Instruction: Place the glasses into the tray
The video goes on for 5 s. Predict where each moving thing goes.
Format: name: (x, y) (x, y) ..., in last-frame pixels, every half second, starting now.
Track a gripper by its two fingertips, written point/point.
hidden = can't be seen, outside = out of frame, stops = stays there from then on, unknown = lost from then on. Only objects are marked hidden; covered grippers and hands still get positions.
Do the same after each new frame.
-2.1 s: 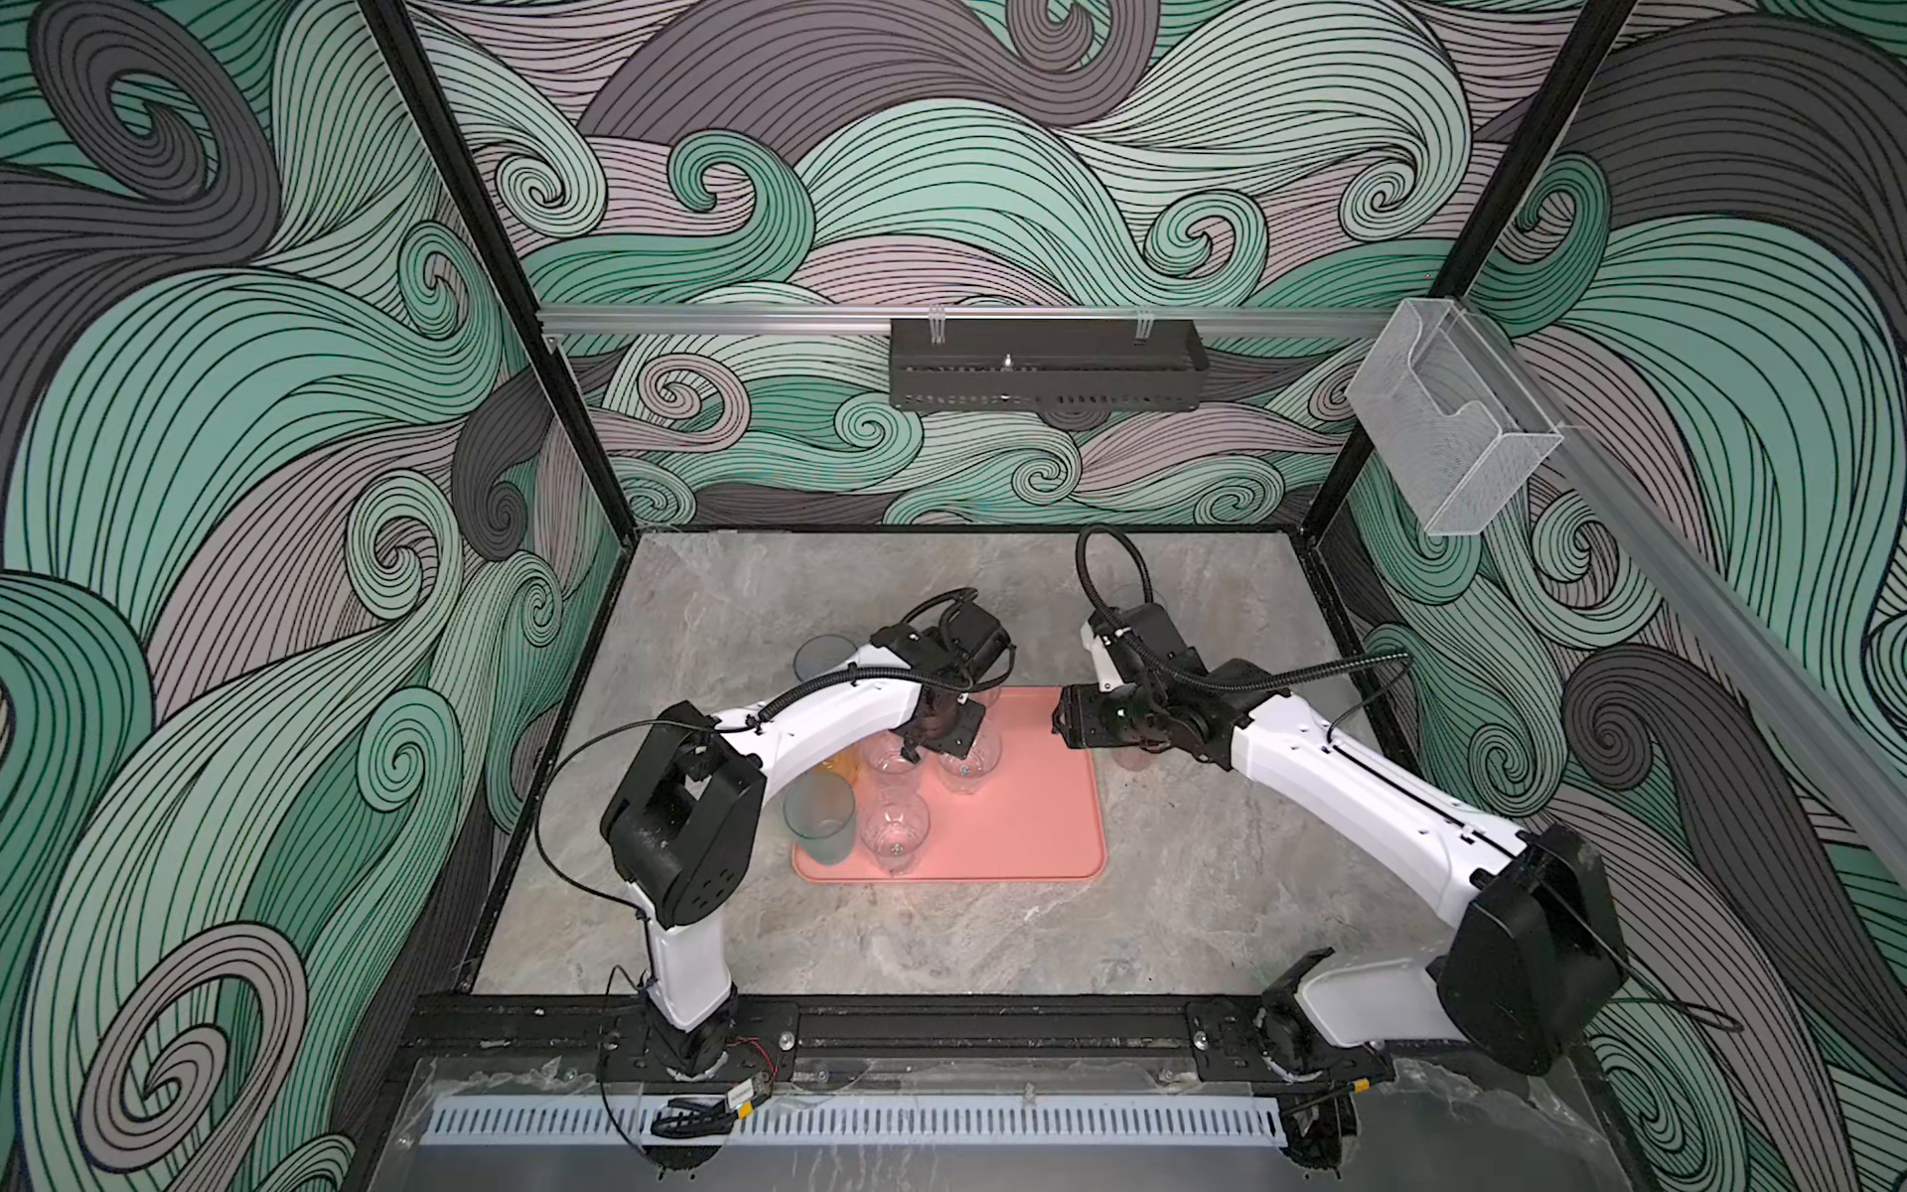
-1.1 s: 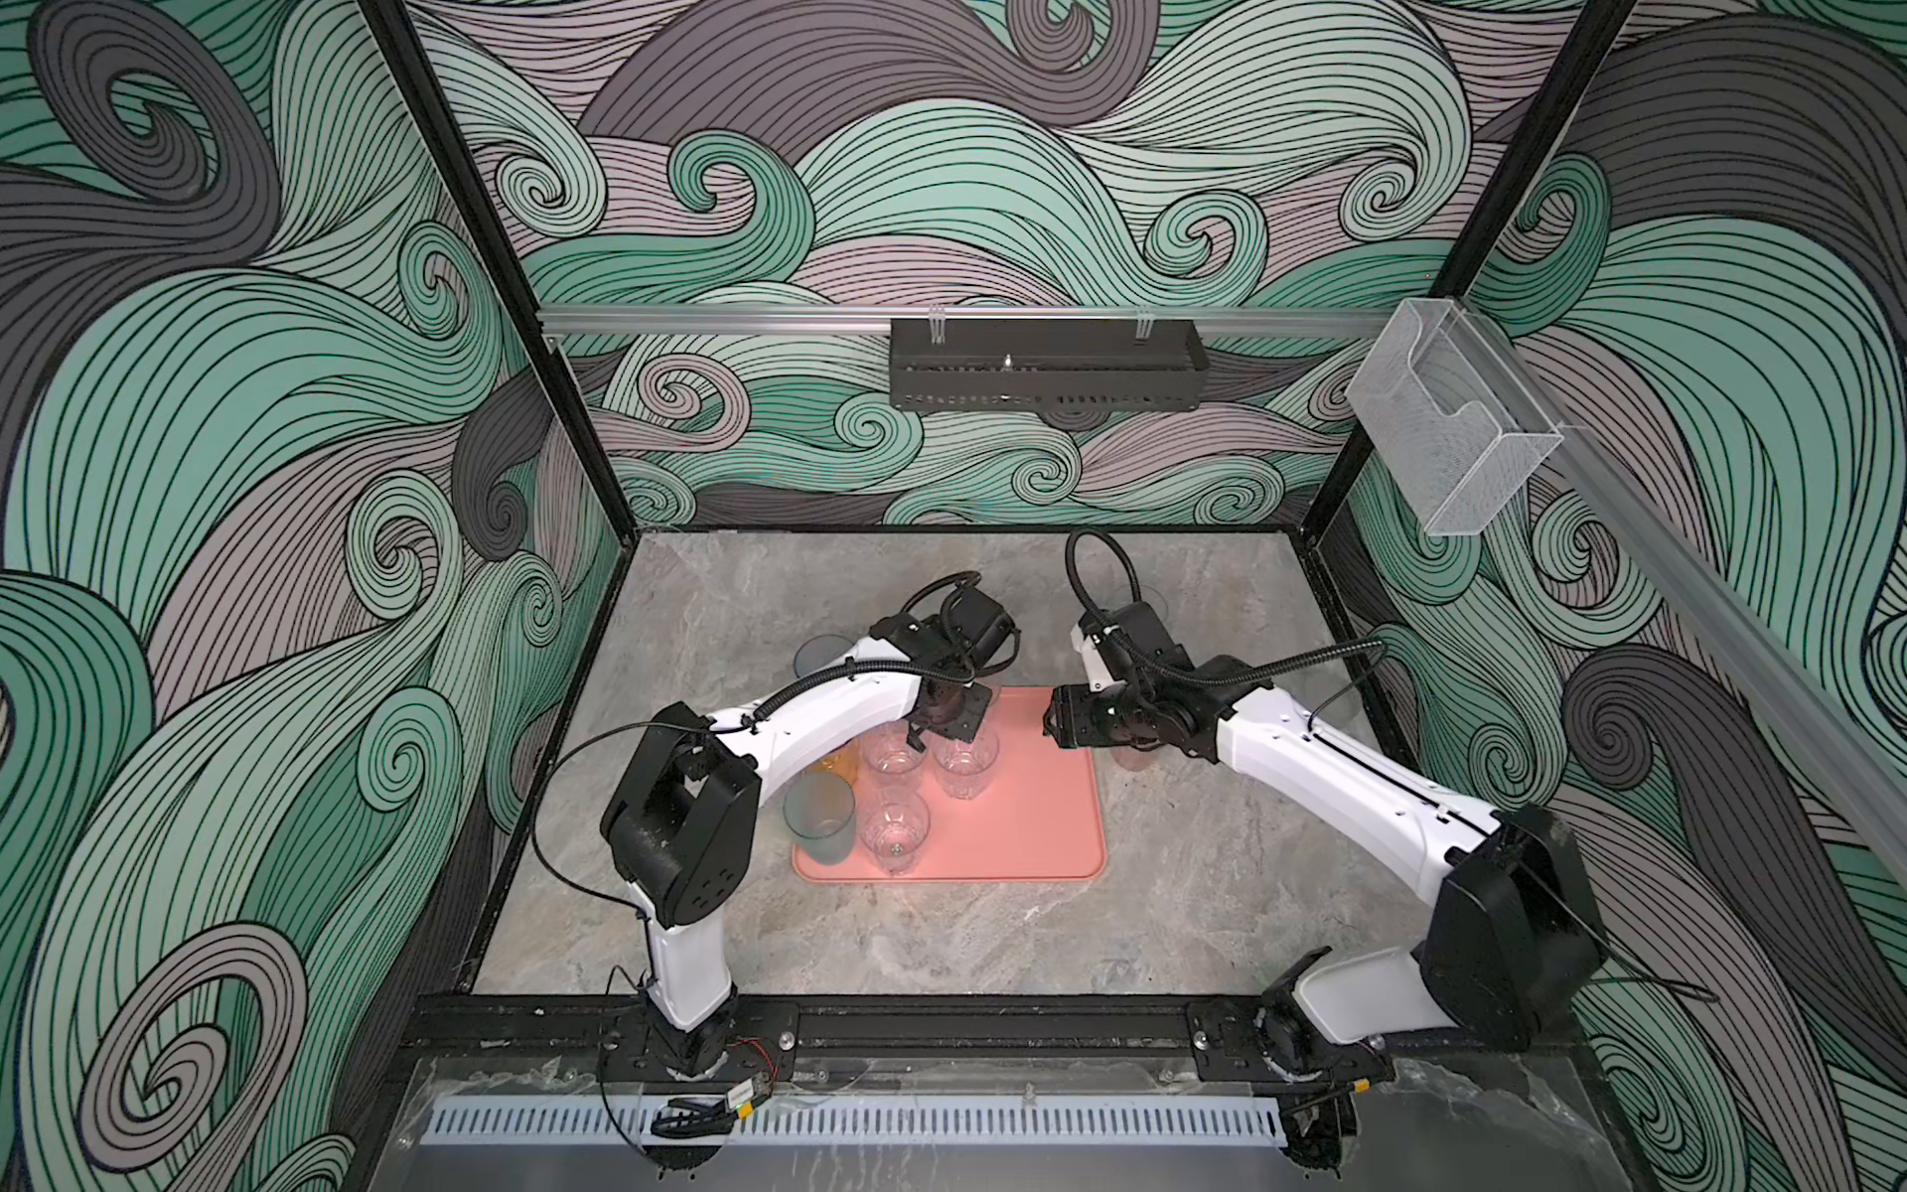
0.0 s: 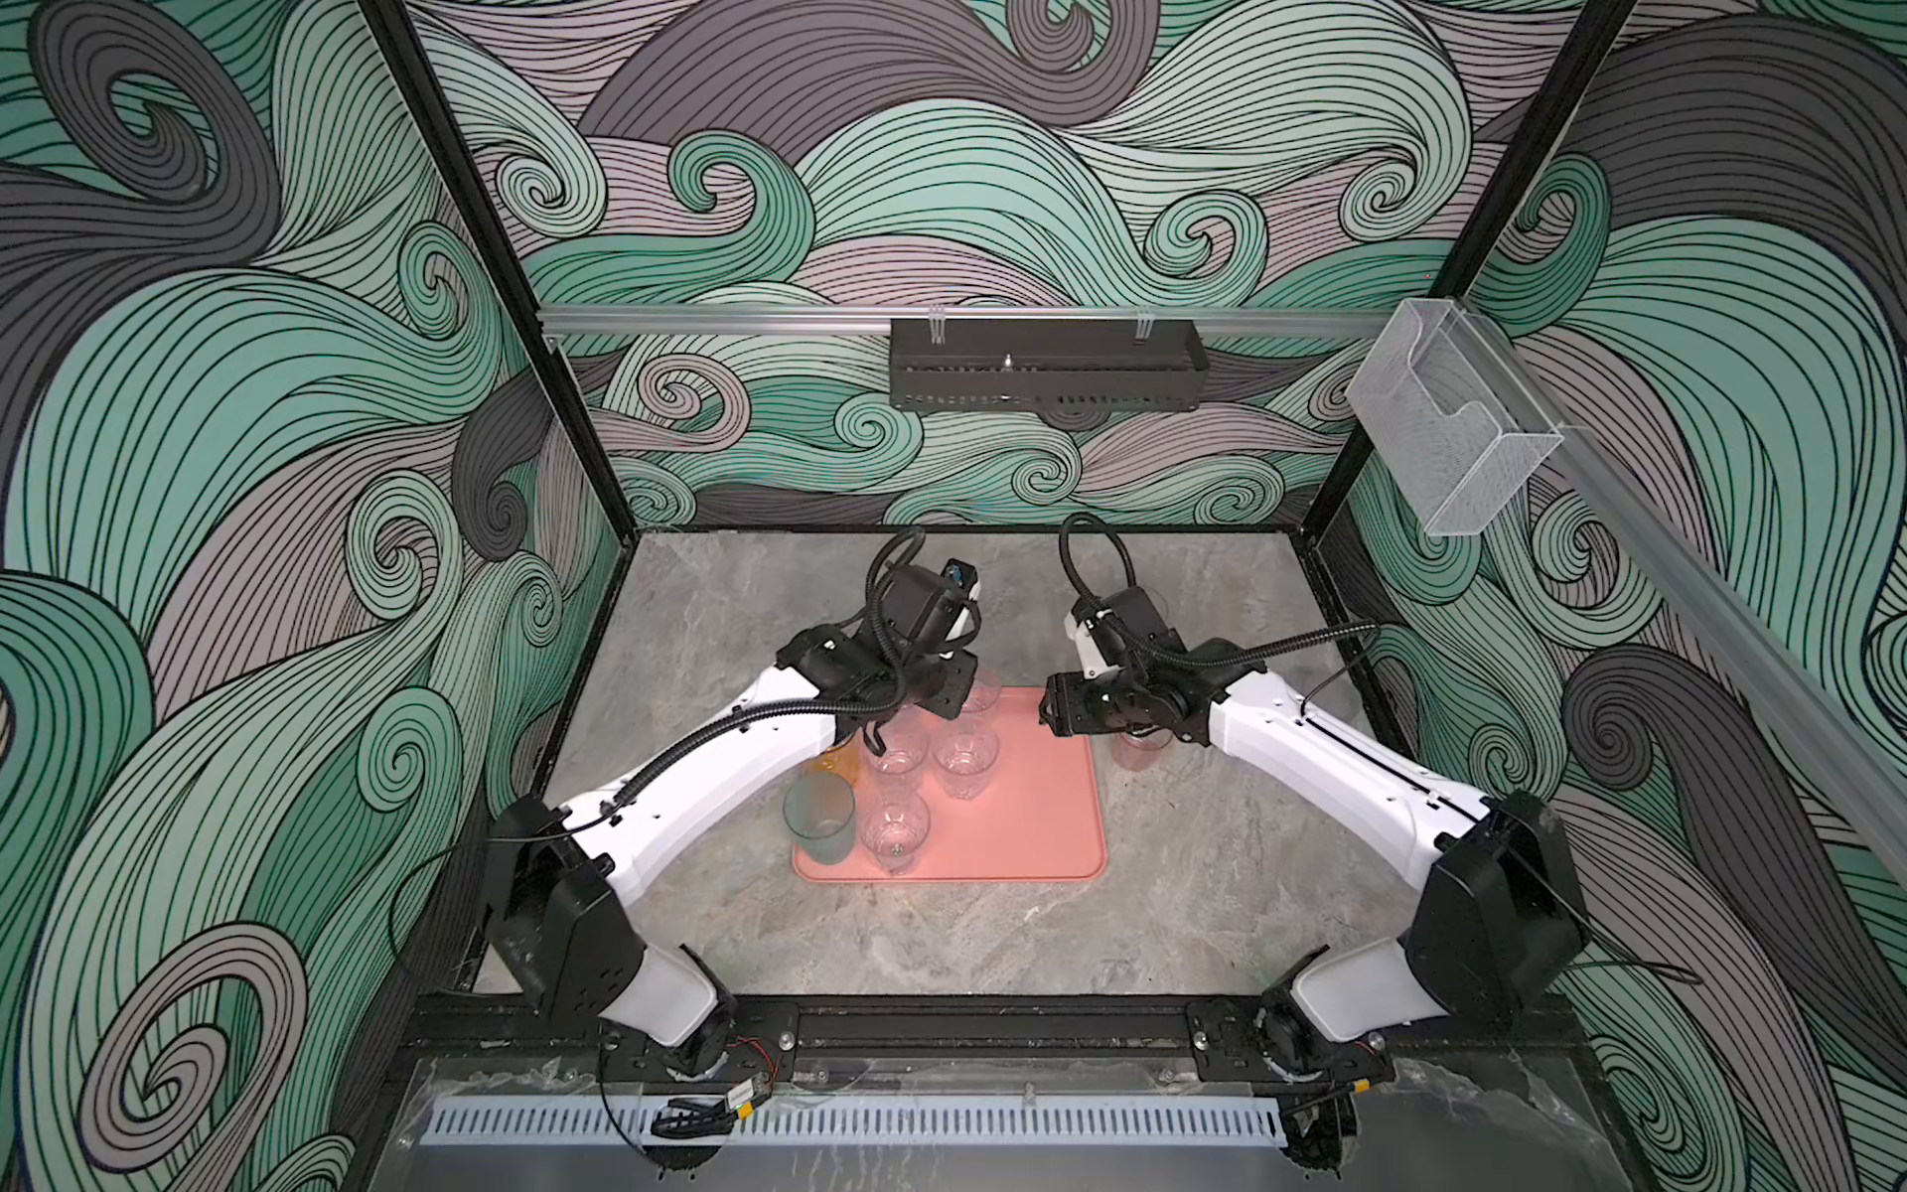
clear faceted glass: hidden (1132, 611) (1132, 611) (1132, 611) (1134, 609) (1130, 602) (1092, 598) (1051, 752) (1011, 822) (978, 830) (971, 831)
robot's left gripper: (936, 659)/(966, 672) (880, 642)/(924, 653) (890, 637)/(933, 647) (892, 640)/(934, 651) (895, 641)/(937, 651) (898, 641)/(940, 650) (893, 645)/(935, 655) (873, 663)/(915, 672) (849, 685)/(894, 692) stops
robot's right gripper: (1042, 711)/(1086, 708) (1135, 623)/(1182, 631) (1155, 609)/(1195, 625) (1156, 589)/(1185, 605) (1162, 609)/(1166, 611) (1169, 598)/(1171, 599) (1126, 589)/(1128, 590) (1094, 772)/(1097, 772) (1039, 813)/(1042, 812) (1008, 811)/(1011, 810) (992, 812)/(1006, 806)

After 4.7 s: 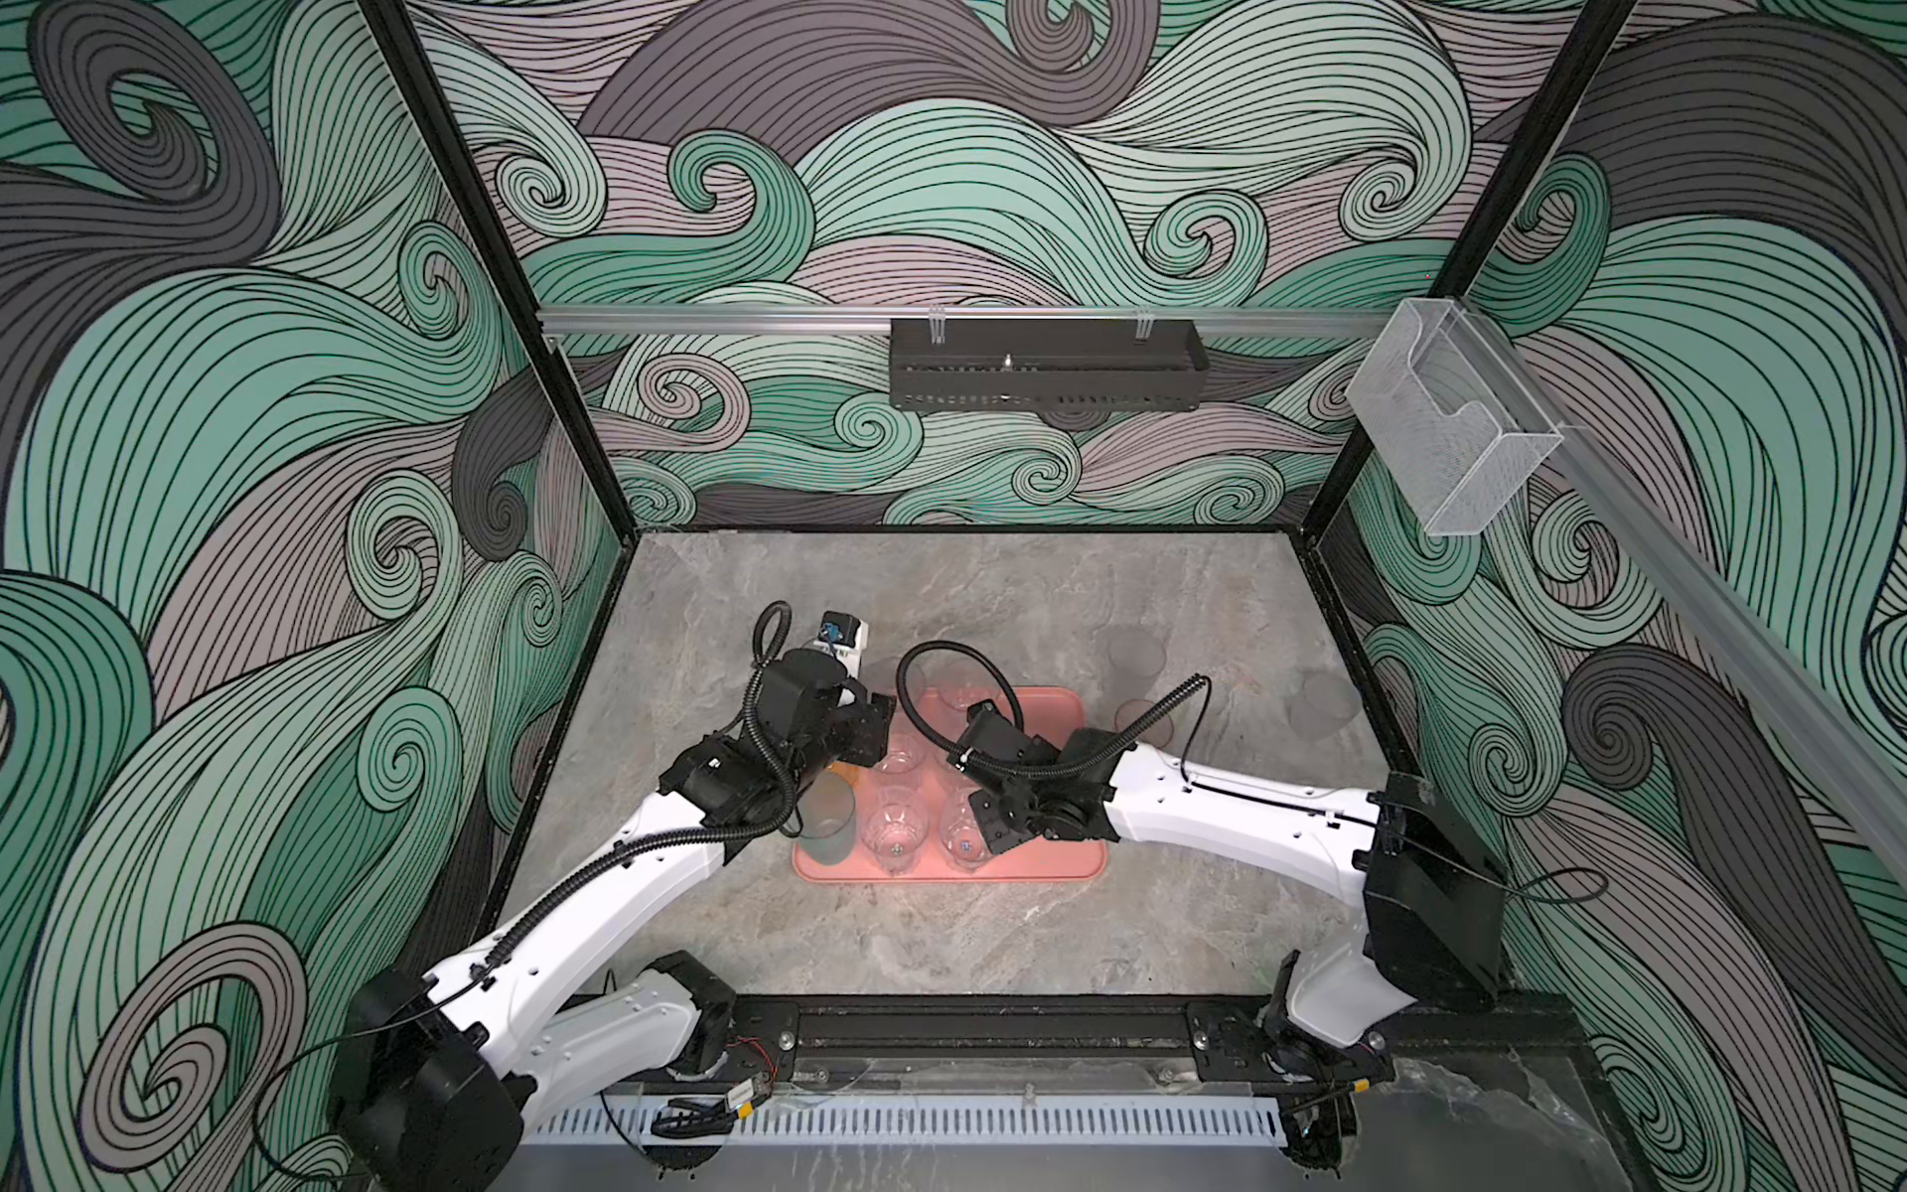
tall frosted glass: (1132, 659) (1132, 659) (1132, 659) (1132, 659) (1132, 659) (1113, 663) (1087, 669) (1061, 677) (1059, 687) stops
robot's left gripper: (850, 692)/(894, 701) (850, 691)/(894, 701) (923, 651)/(965, 670) (1002, 668)/(1039, 691) (1021, 681)/(1055, 704) (1016, 681)/(1050, 704) (983, 649)/(1021, 672) (966, 647)/(1005, 670) (946, 643)/(986, 666) stops
robot's right gripper: (999, 811)/(1003, 810) (990, 798)/(1012, 789) (1087, 683)/(1116, 683) (1142, 662)/(1175, 671) (1148, 654)/(1167, 660) (1158, 650)/(1160, 651) (1123, 625)/(1126, 625) (1095, 674)/(1098, 673) (1098, 679)/(1101, 679) (1081, 688)/(1083, 688) (1073, 685)/(1087, 683)

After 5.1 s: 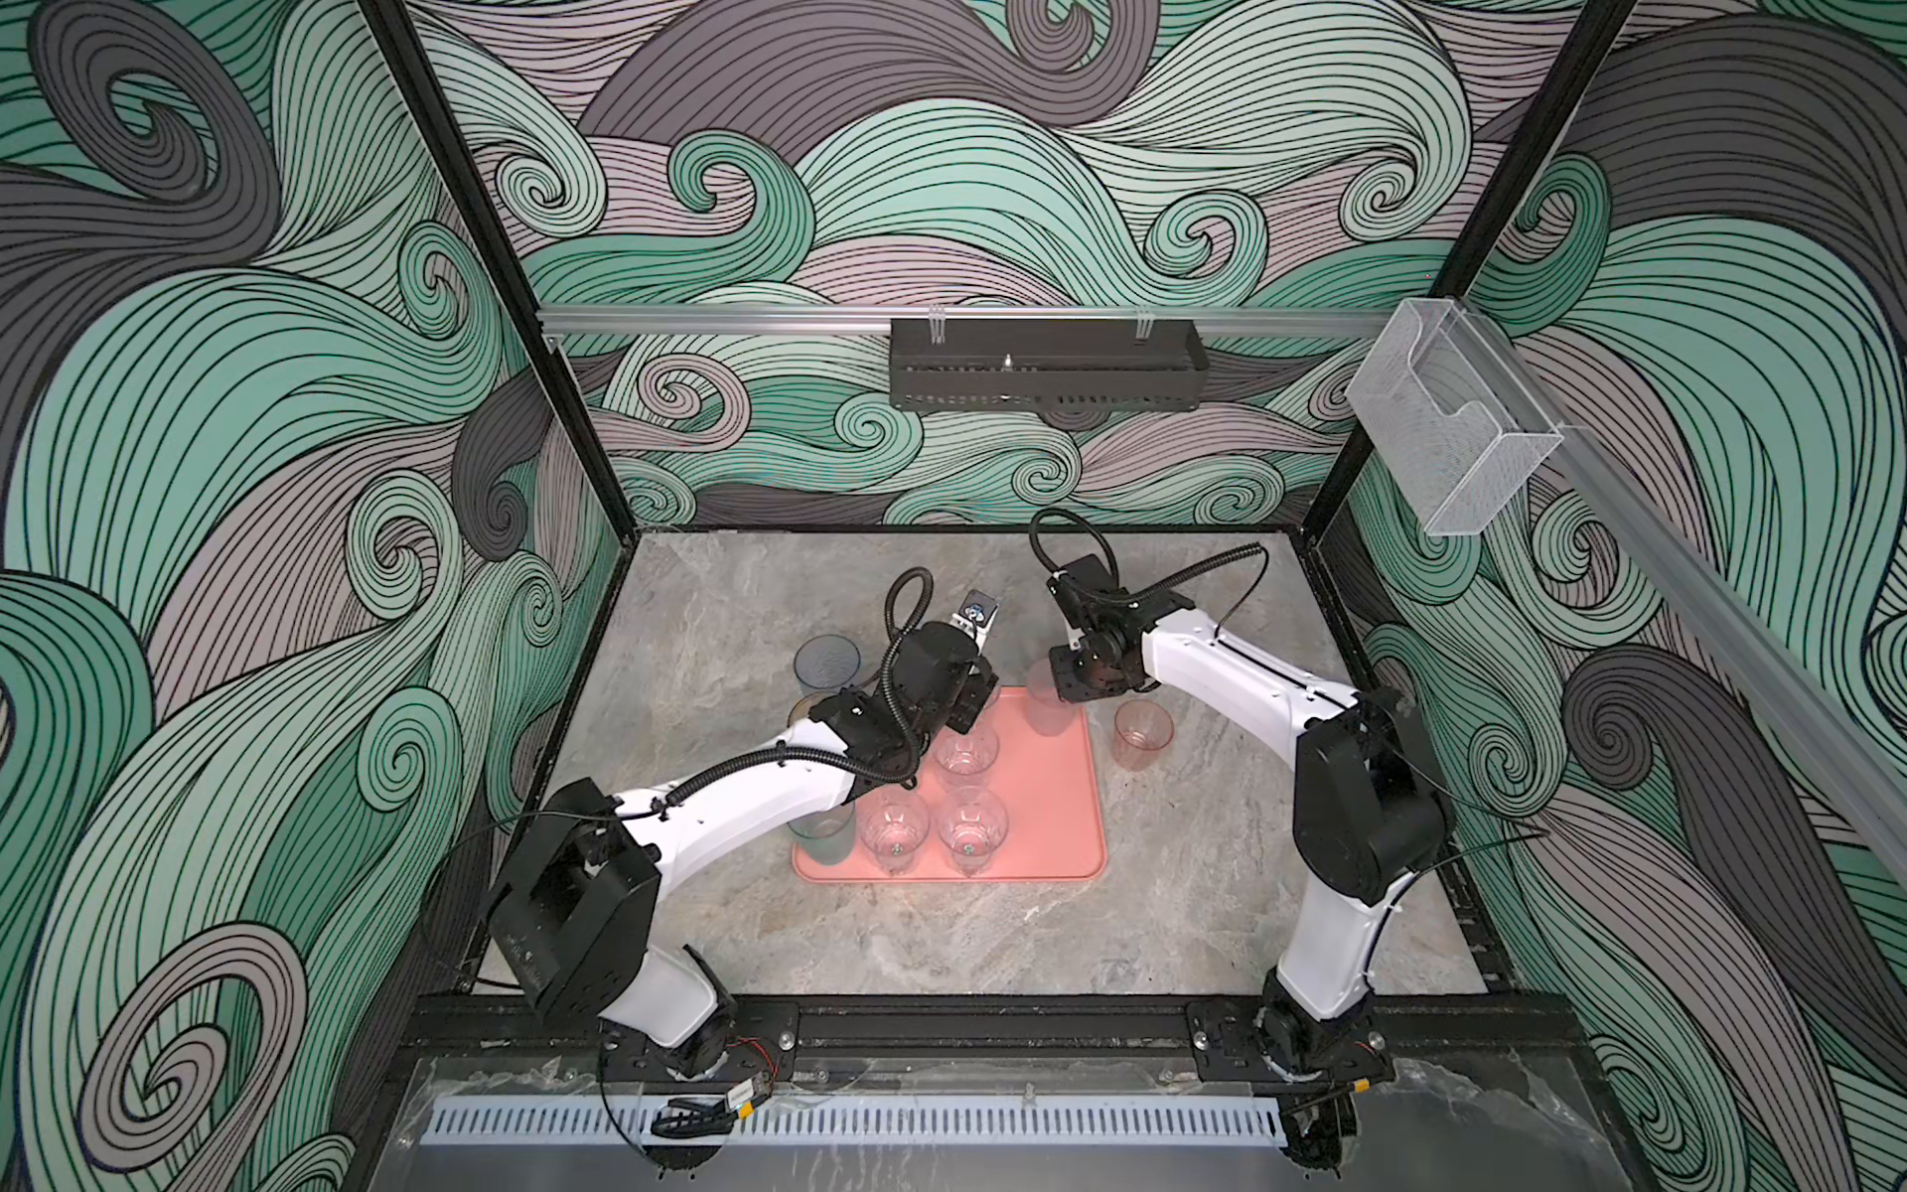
tall frosted glass: (1317, 703) (1317, 703) (1317, 703) (1317, 703) (1317, 703) (1311, 703) (1296, 699) (1220, 677) (1164, 694) (1126, 709) (1105, 718)
robot's left gripper: (943, 645)/(984, 668) (943, 647)/(984, 670) (946, 645)/(987, 668) (996, 680)/(1035, 707) (991, 682)/(1031, 708) (983, 682)/(1022, 709) (979, 679)/(1019, 706) (975, 676)/(1014, 703) (969, 673)/(1008, 701) (967, 670)/(1006, 698) (950, 666)/(991, 694)
robot's right gripper: (1072, 685)/(1088, 682) (1066, 680)/(1081, 678) (1082, 650)/(1115, 647) (1267, 664)/(1317, 680) (1277, 682)/(1323, 697) (1276, 686)/(1297, 694) (1273, 686)/(1277, 687) (1224, 649)/(1228, 650) (1180, 671)/(1184, 671) (1151, 699)/(1154, 699) (1127, 712)/(1131, 712)

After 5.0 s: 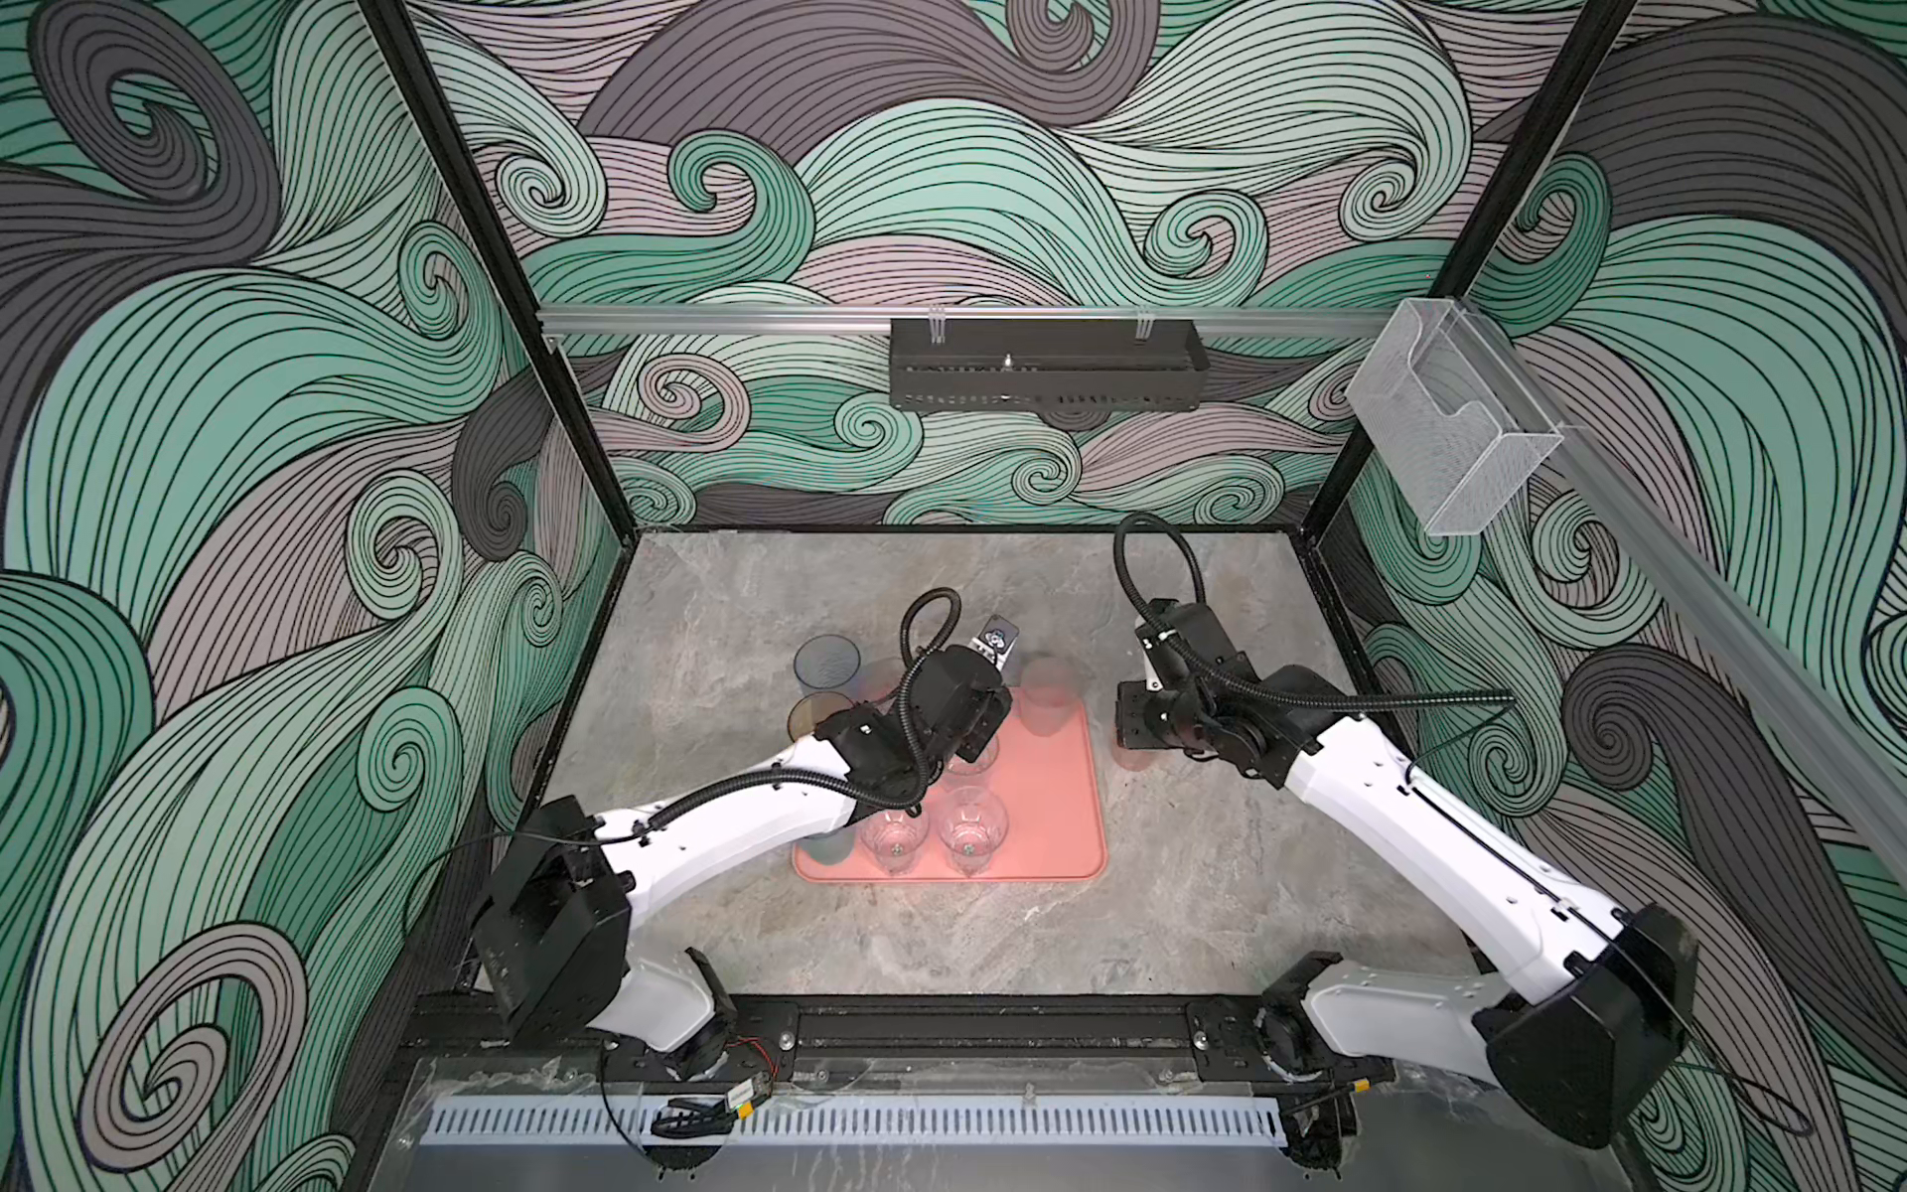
tall frosted glass: (1105, 718) (1076, 745) (1056, 757) stops
robot's left gripper: (950, 666)/(991, 694) (893, 687)/(939, 709) (891, 696)/(936, 718) (893, 700)/(938, 722) (894, 702)/(939, 724) (895, 702)/(940, 725) (972, 708)/(1013, 740) stops
robot's right gripper: (1127, 712)/(1131, 712) (1083, 741)/(1086, 740) (1029, 762)/(1032, 761) (1021, 768)/(1025, 767) (1021, 769)/(1034, 764) (1038, 738)/(1067, 731) (1159, 706)/(1197, 715) (1153, 732)/(1180, 740) (1152, 735)/(1169, 740) stops

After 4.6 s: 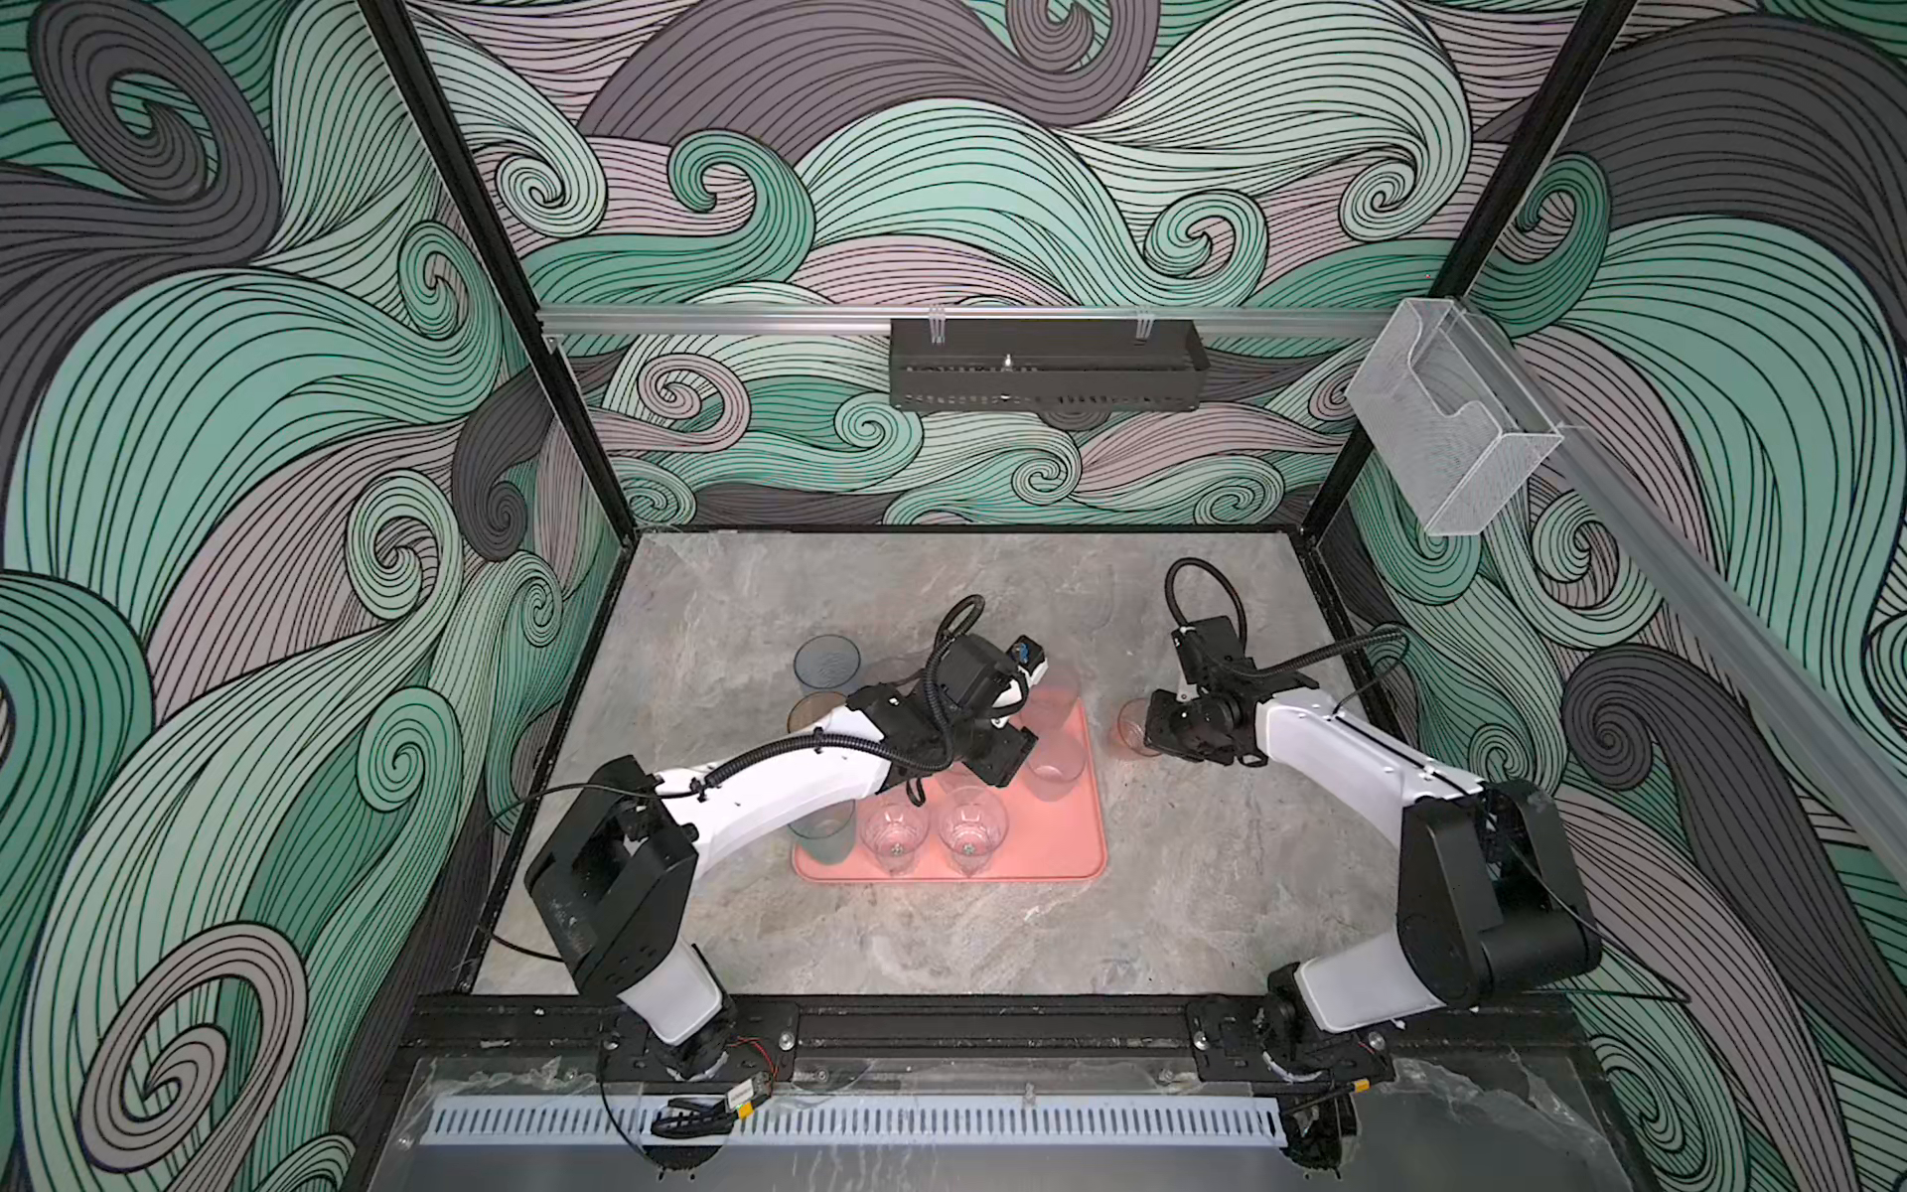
small pink glass: (1141, 727) (1130, 741) (1119, 754) (1088, 799) (1068, 821) (1052, 828) stops
robot's left gripper: (991, 718)/(1030, 749) (974, 716)/(1015, 746) (941, 702)/(985, 731) (877, 732)/(924, 758) (876, 741)/(924, 765) (878, 743)/(926, 766) (866, 734)/(916, 755) (681, 673)/(741, 660) (605, 749)/(655, 717) (651, 726)/(700, 705) (674, 706)/(721, 691)
robot's right gripper: (1159, 738)/(1163, 739) (1155, 735)/(1158, 736) (1135, 750)/(1138, 750) (1099, 817)/(1102, 816) (1086, 826)/(1089, 825) (1073, 826)/(1082, 823) (1077, 799)/(1105, 791) (1185, 680)/(1233, 687) (1221, 669)/(1274, 676) (1222, 688)/(1276, 694) (1204, 677)/(1261, 683)

